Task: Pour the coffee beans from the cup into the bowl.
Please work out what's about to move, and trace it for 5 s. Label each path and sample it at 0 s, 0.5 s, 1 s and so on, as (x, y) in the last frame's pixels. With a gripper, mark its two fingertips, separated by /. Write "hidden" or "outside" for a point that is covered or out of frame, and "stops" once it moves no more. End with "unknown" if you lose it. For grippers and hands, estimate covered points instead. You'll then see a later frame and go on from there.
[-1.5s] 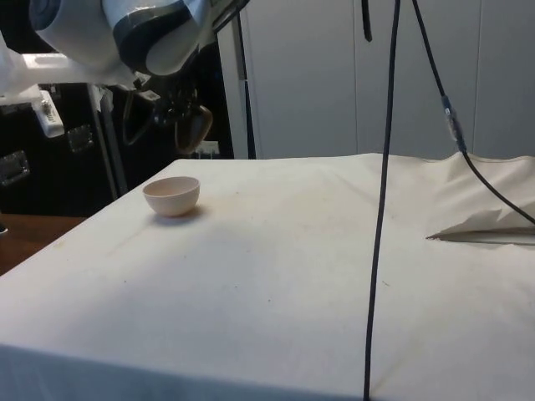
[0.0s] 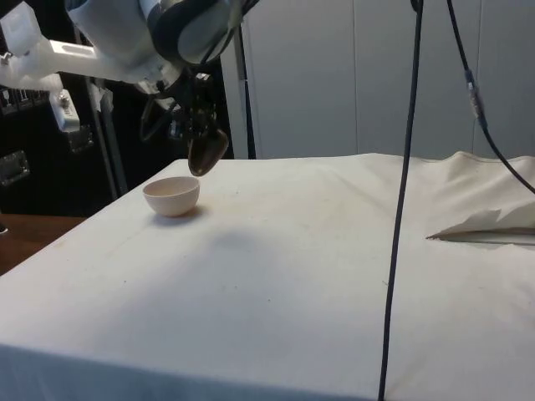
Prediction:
brown cup: (207, 152) (220, 153) (227, 162) (237, 172) (239, 183) (238, 193) (238, 201) (240, 203) (243, 204) (246, 206) (248, 207)
black robot gripper: (201, 142)/(206, 134) (214, 143)/(219, 136) (221, 151)/(227, 144) (232, 161)/(238, 154) (236, 172)/(241, 165) (235, 182)/(240, 175) (236, 190)/(241, 183) (241, 193)/(245, 187) (246, 195)/(249, 188) (249, 198)/(252, 191) (251, 199)/(254, 193)

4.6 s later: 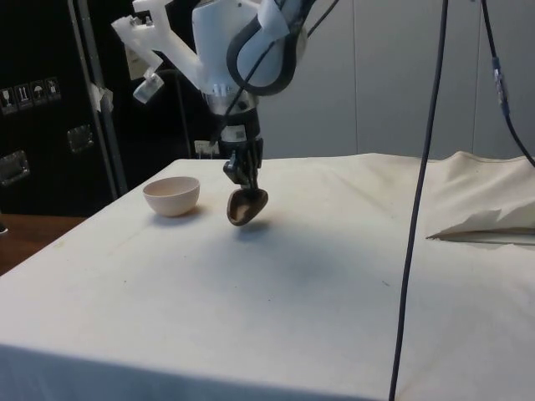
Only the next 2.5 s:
brown cup: (247, 206) (248, 207) (250, 208) (253, 217) stops
black robot gripper: (249, 198)/(252, 191) (252, 200)/(254, 193) (252, 201)/(255, 194) (250, 205)/(259, 196) (249, 191)/(263, 180) (248, 171)/(267, 159)

